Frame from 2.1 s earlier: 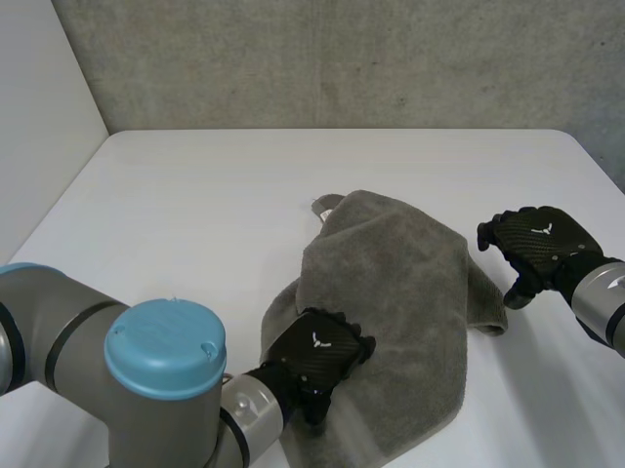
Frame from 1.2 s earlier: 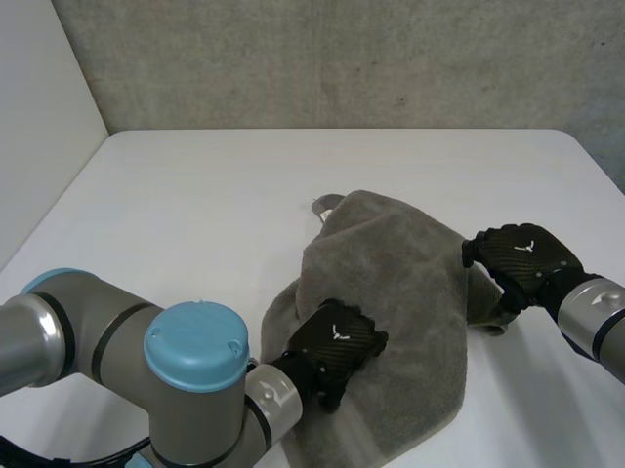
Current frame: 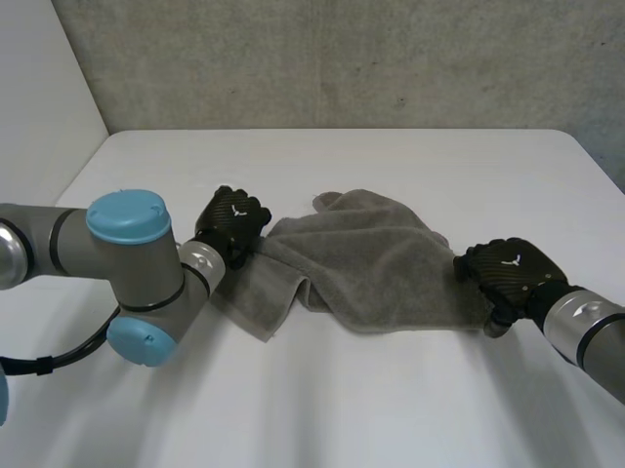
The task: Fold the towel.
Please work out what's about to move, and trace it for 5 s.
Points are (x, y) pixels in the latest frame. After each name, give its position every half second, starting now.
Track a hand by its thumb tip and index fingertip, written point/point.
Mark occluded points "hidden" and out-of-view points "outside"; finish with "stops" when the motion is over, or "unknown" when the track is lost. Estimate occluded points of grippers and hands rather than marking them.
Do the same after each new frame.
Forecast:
gray towel: (353, 269) (352, 269) (351, 270) (349, 270) (347, 270) (349, 265) (350, 264) (350, 265) (351, 263) (353, 258) (376, 239)
left hand: (240, 263)/(267, 218) (251, 291)/(279, 242) (263, 320)/(291, 266) (269, 338)/(297, 282) (254, 319)/(279, 266) (245, 274)/(261, 222) (245, 282)/(261, 224) (248, 305)/(266, 239) (248, 295)/(266, 232) (247, 264)/(263, 210) (206, 220)/(224, 166)
right hand: (491, 332)/(460, 275) (489, 336)/(454, 279) (487, 340)/(449, 283) (486, 343)/(444, 287) (486, 344)/(444, 287) (476, 305)/(449, 261) (472, 296)/(446, 256) (470, 298)/(440, 258) (469, 294)/(439, 255) (469, 286)/(440, 247) (524, 233)/(476, 187)

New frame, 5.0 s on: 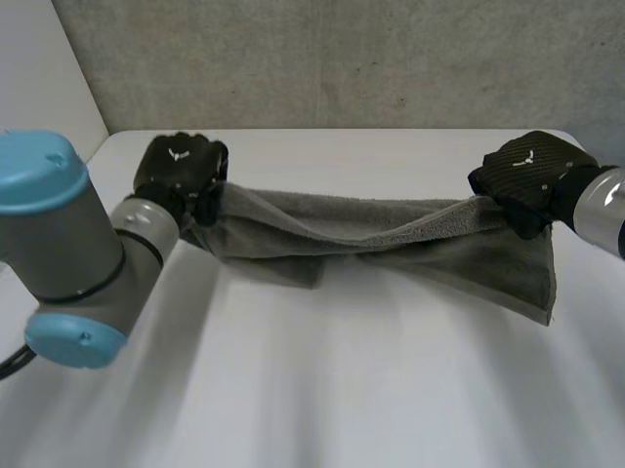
gray towel: (376, 239) (324, 122) (334, 216) (331, 234) (327, 252) (325, 256) (324, 244) (347, 193) (322, 102) (336, 174) (349, 246)
left hand: (206, 220)/(224, 166) (184, 70)/(198, 24) (197, 237)/(214, 185) (195, 268)/(216, 215) (192, 299)/(219, 245) (193, 326)/(224, 269) (183, 317)/(213, 261) (123, 157)/(146, 83) (130, 49)/(133, 10) (144, 146)/(160, 99) (158, 243)/(187, 189)
right hand: (524, 233)/(476, 187) (495, 76)/(462, 23) (461, 254)/(423, 213) (485, 284)/(447, 241) (509, 314)/(472, 269) (505, 317)/(466, 271) (515, 292)/(478, 245) (568, 164)/(520, 113) (535, 20)/(511, 0) (535, 131)/(501, 102) (534, 242)/(492, 204)

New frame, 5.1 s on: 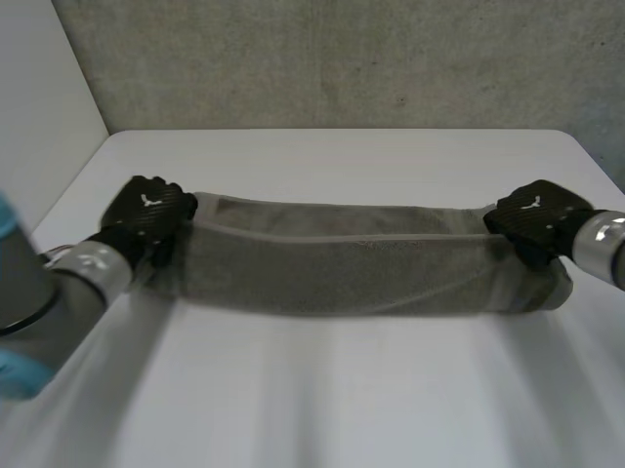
gray towel: (352, 260) (348, 256) (344, 251) (340, 247) (340, 247) (339, 246) (338, 246) (339, 248) (342, 250) (359, 251) (376, 253)
left hand: (161, 262)/(192, 207) (166, 252)/(200, 189) (172, 242)/(207, 172) (177, 232)/(215, 155) (164, 224)/(193, 151) (153, 223)/(176, 144) (160, 233)/(185, 146) (179, 234)/(204, 141) (199, 236)/(225, 138) (225, 242)/(254, 142) (251, 247)/(282, 146)
right hand: (534, 264)/(490, 224) (527, 264)/(480, 214) (519, 263)/(471, 203) (512, 262)/(461, 193) (526, 292)/(482, 218) (523, 288)/(490, 231) (460, 272)/(432, 232) (365, 263)/(337, 231) (304, 254)/(276, 227) (376, 248)/(349, 213) (449, 241)/(422, 200)

